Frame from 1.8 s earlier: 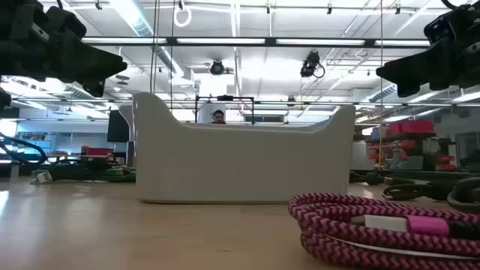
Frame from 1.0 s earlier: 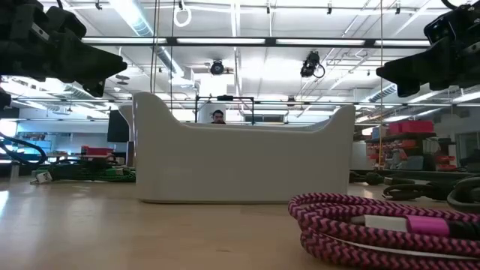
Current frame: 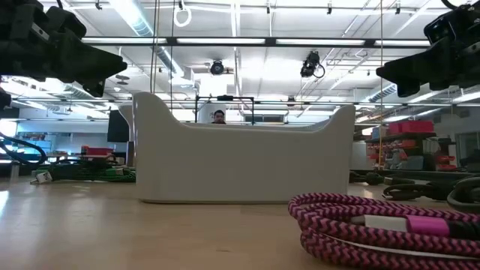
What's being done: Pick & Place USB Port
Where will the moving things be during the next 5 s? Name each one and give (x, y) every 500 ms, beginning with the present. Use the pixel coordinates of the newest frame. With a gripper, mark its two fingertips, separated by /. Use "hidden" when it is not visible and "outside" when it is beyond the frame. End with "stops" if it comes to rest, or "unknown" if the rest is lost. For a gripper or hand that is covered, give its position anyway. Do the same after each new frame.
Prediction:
robot's left gripper: (126, 66)/(122, 61) (128, 67)/(125, 63) (132, 71)/(131, 67) (133, 65)/(132, 61) (133, 60)/(132, 56) stops
robot's right gripper: (384, 68)/(377, 73) (375, 73)/(371, 74) (375, 42)/(371, 49) (383, 10)/(382, 17) (374, 62)/(380, 62) (350, 123)/(362, 119) (323, 155)/(339, 151) (323, 171)/(340, 167) (319, 179)/(337, 175) (323, 179)/(333, 177) (328, 178)/(329, 178)

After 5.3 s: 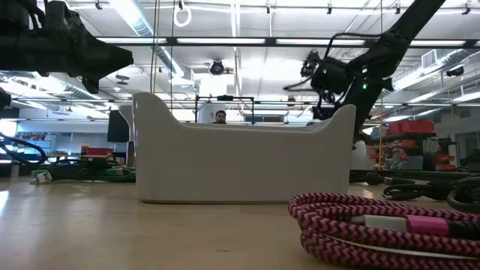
short black cable bundle: hidden (313, 92) (299, 9) hidden hidden hidden hidden hidden (241, 53) (240, 102) (251, 112)
robot's left gripper: (133, 60)/(132, 55) (133, 54)/(131, 49) (130, 39)/(128, 33) (137, 33)/(134, 27) (177, 7)/outside outside outside outside (233, 50)/(233, 49) (249, 82)/(249, 81) (256, 102)/(258, 99)
robot's right gripper: (324, 165)/(324, 165) (312, 90)/(312, 90) (294, 7)/(294, 7) outside outside outside outside outside outside/(287, 0) stops

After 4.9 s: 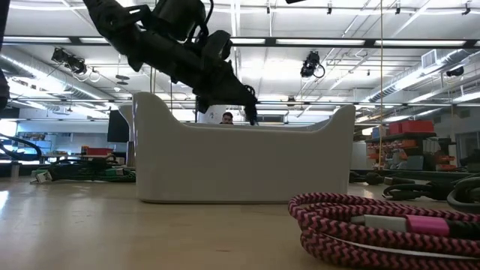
robot's left gripper: (256, 102)/(257, 101) (252, 109)/(257, 102) (251, 109)/(256, 102) (224, 121)/(230, 121) (211, 118)/(211, 123) (216, 148)/(212, 155) (225, 165)/(219, 171) (225, 173)/(219, 177) (219, 179)/(218, 179) (217, 153)/(217, 153) (201, 114)/(201, 113)
robot's right gripper: outside/(287, 1) (285, 0)/(288, 3) (289, 9)/(293, 12) (292, 14)/(295, 16) (290, 16)/(294, 18) (289, 21)/(293, 23) (290, 22)/(293, 25) (290, 22)/(293, 25) (289, 22)/(293, 24) (289, 22)/(293, 25) (288, 30)/(292, 31)

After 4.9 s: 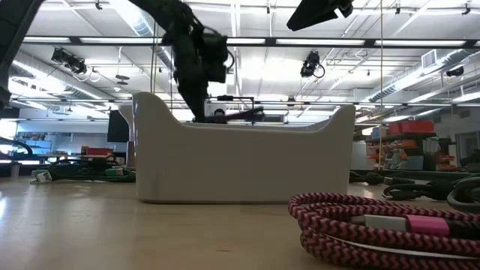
long dark braided cable bundle: (228, 118) (224, 61) (199, 11) (188, 8) (219, 21) (243, 58) (241, 111) (239, 145) stops
robot's left gripper: (203, 121)/(203, 121) (193, 68)/(192, 67) (158, 21)/(157, 21) outside (178, 43)/(178, 42) (196, 85)/(196, 85) (185, 102)/(185, 102) (186, 110)/(186, 109) (196, 106)/(196, 107) (187, 60)/(187, 61) (197, 94)/(197, 94)
robot's right gripper: (288, 28)/(292, 30) (294, 39)/(299, 39) (308, 46)/(313, 46) (309, 50)/(314, 50) (308, 51)/(313, 51) (309, 52)/(314, 52) (310, 53)/(315, 53) (311, 53)/(315, 53) (311, 53)/(315, 53) (309, 57)/(314, 57) (310, 60)/(315, 60)

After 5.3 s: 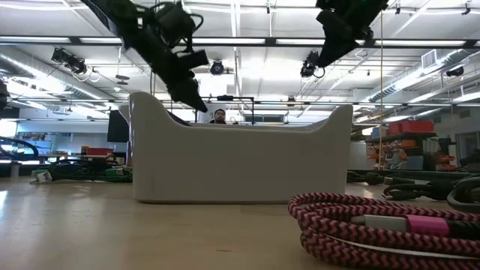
black USB cable with silver plug: (77, 173) (77, 173) (77, 173) (77, 173) (77, 173) (77, 173) (77, 173) (77, 173) (76, 173) (75, 172) (75, 163)
robot's left gripper: (208, 110)/(208, 110) (210, 119)/(210, 119) (212, 139)/(212, 139) (172, 148)/(172, 148) (148, 131)/(148, 131) (118, 128)/(117, 127) (99, 134)/(99, 134) (82, 158)/(86, 160) (96, 158)/(103, 162) (81, 170)/(87, 175) (83, 175)/(84, 175)
robot's right gripper: (319, 66)/(323, 66) (325, 71)/(329, 70) (328, 70)/(332, 67) (325, 88)/(329, 86) (319, 84)/(322, 81) (319, 84)/(322, 81) (314, 82)/(317, 79) (310, 83)/(312, 81) (306, 82)/(308, 80) stops

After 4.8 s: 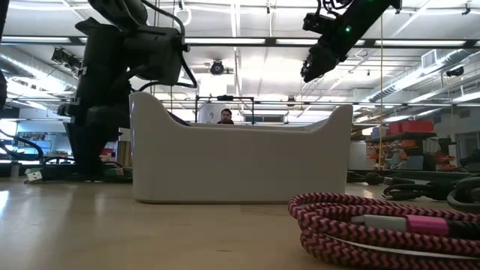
black USB cable with silver plug: (73, 170) (78, 152) (153, 127) (229, 101) (234, 113) hidden hidden hidden hidden hidden hidden
robot's left gripper: (84, 175)/(84, 175) (90, 157)/(90, 157) (181, 86)/(181, 86) (234, 103)/(234, 103) (241, 120)/(242, 120) (241, 122)/(242, 121) (239, 123)/(241, 122) (235, 123)/(236, 125) (241, 120)/(243, 121) (247, 116)/(249, 117) (249, 115)/(250, 117)
robot's right gripper: (305, 81)/(308, 79) (305, 81)/(307, 79) (304, 80)/(307, 78) (304, 80)/(306, 78) (304, 80)/(307, 78) (304, 81)/(307, 79) (307, 83)/(310, 81) (347, 116)/(350, 114) (367, 149)/(375, 148) (370, 166)/(383, 167) (357, 167)/(377, 172)

